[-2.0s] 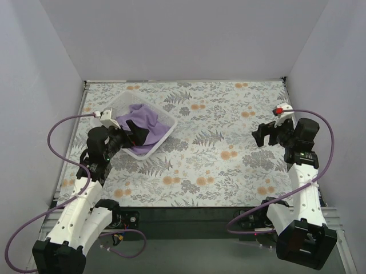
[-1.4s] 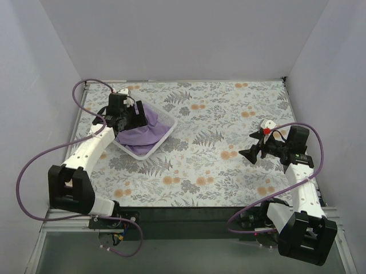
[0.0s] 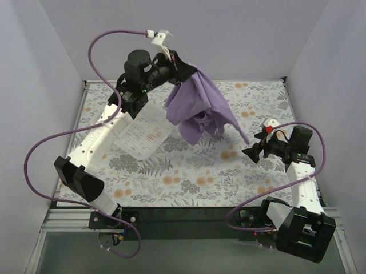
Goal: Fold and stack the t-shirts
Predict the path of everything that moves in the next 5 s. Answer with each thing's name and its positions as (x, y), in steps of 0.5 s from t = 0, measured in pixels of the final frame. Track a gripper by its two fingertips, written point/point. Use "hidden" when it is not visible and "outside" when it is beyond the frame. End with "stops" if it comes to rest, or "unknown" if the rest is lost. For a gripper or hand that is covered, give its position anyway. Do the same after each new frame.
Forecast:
purple t-shirt: (200, 107) (199, 132) (199, 132) (199, 132) (196, 132) (194, 132) (194, 132) (195, 132) (197, 131) (205, 119) (206, 134)
white plastic basket: (134, 124) (134, 124) (134, 124) (132, 123) (119, 116) (108, 109) (105, 106) stops
robot's left gripper: (197, 68)/(197, 68) (176, 114)/(193, 121) (147, 123)/(162, 117) (156, 112)/(163, 106) (143, 127)/(144, 127) (125, 112)/(140, 114) (147, 113)/(162, 117) (173, 137)/(185, 141) (183, 135)/(183, 135) (169, 105)/(169, 105) (171, 115)/(171, 115)
robot's right gripper: (242, 149)/(254, 135) (241, 152)/(252, 137) (240, 155)/(250, 139) (239, 155)/(249, 140) (239, 155)/(248, 140) (239, 156)/(248, 140) (224, 156)/(229, 143) (214, 141)/(221, 137) (211, 134)/(211, 134) (241, 96)/(241, 96) (255, 101)/(255, 101)

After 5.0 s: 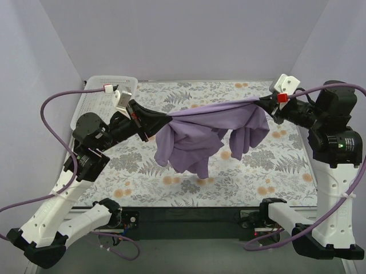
purple t-shirt: (206, 134) (209, 138) (210, 143) (222, 155) stops
robot's left gripper: (172, 115)/(172, 115) (171, 124)/(171, 124) (178, 108)/(178, 108) (163, 97)/(176, 93) (199, 173)/(208, 179) (210, 176)/(217, 184) (213, 174)/(215, 175) (213, 173)/(217, 177) (212, 178)/(212, 178) (216, 177)/(216, 177) (213, 182)/(214, 183)
robot's right gripper: (255, 99)/(255, 99) (260, 114)/(260, 114) (263, 100)/(263, 99) (249, 115)/(266, 102) (243, 153)/(256, 142) (250, 150)/(264, 142) stops

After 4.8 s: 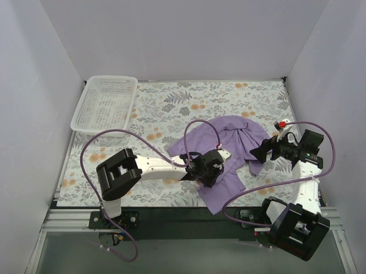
purple t-shirt: (222, 155) (222, 155) (222, 155) (222, 155) (221, 137) (221, 135) (216, 147) (213, 157) (214, 158) (205, 149) (202, 146)
robot's left gripper: (213, 182)/(214, 183) (213, 182)/(215, 183) (214, 181)/(215, 182) (214, 179)/(214, 179) (190, 121)/(190, 121) (190, 124)/(190, 124) (190, 159)/(190, 159) (190, 169)/(195, 172) (200, 181)/(203, 183) (170, 112)/(172, 112) (154, 113)/(172, 113)

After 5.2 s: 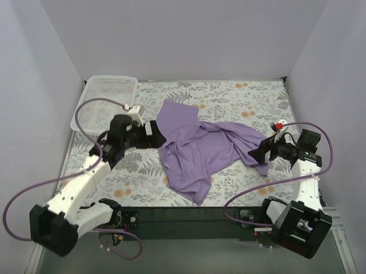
purple t-shirt: (202, 146) (202, 146) (202, 146) (202, 146) (201, 143) (199, 141) (197, 141) (193, 140) (188, 142) (185, 150) (186, 140)
robot's left gripper: (151, 140)/(167, 140) (173, 189)/(184, 187) (184, 194)/(197, 192) (197, 190)/(197, 190) (174, 163)/(174, 163) (160, 158)/(160, 158) (154, 155)/(154, 155) (150, 155)/(150, 155) (134, 142)/(134, 142) (139, 154)/(139, 154) (142, 156)/(142, 156)
robot's right gripper: (248, 151)/(260, 142) (245, 161)/(256, 150) (252, 170)/(263, 161) (255, 166)/(267, 158) (267, 133)/(268, 133) (257, 133)/(271, 127) (258, 151)/(267, 147) (262, 148)/(262, 148) (262, 163)/(270, 156) (253, 160)/(262, 151) (253, 153)/(260, 147)

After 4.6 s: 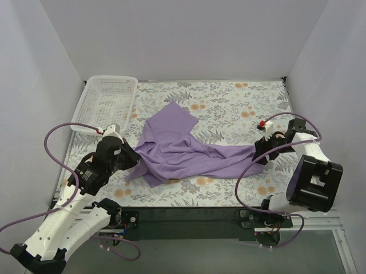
purple t-shirt: (184, 151) (186, 138) (188, 126) (192, 124) (204, 148) (210, 124) (206, 91) (194, 141) (197, 153) (199, 153) (201, 154)
robot's left gripper: (140, 155)/(140, 155) (142, 156)/(142, 156) (142, 155)/(142, 155) (100, 92)/(100, 92) outside (118, 69)/(118, 69) (146, 18)/(146, 18) (161, 130)/(161, 130) (159, 179)/(159, 179) (149, 188)/(159, 181) (156, 137)/(169, 134)
robot's right gripper: (252, 160)/(261, 152) (253, 154)/(259, 148) (252, 154)/(252, 154) (318, 68)/(318, 68) outside (309, 60)/(309, 60) (327, 29)/(327, 29) (279, 131)/(279, 131) (271, 159)/(271, 159) (265, 174)/(277, 157) (244, 145)/(255, 139)

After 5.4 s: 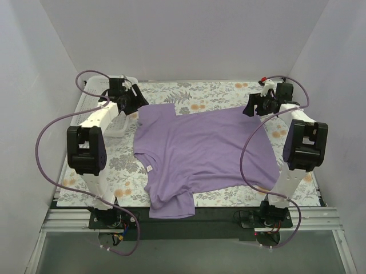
purple t-shirt: (201, 154) (201, 154) (201, 154) (202, 154) (206, 154) (207, 154) (207, 154) (204, 155) (203, 139) (213, 113) (208, 142)
robot's left gripper: (139, 110)/(148, 104) (145, 112)/(153, 108) (145, 109)/(154, 105) (145, 109)/(154, 106) (152, 105)/(159, 103) (152, 103)/(157, 102) (157, 102)/(157, 102) (156, 107)/(156, 107) (137, 80)/(137, 80) (24, 31)/(24, 31) (6, 35)/(6, 35)
robot's right gripper: (243, 111)/(255, 109) (247, 103)/(257, 104) (249, 105)/(255, 106) (256, 107)/(256, 107) (267, 110)/(267, 110) (266, 111)/(266, 111) (265, 112)/(265, 112) (259, 126)/(259, 126) (276, 114)/(276, 114) outside outside

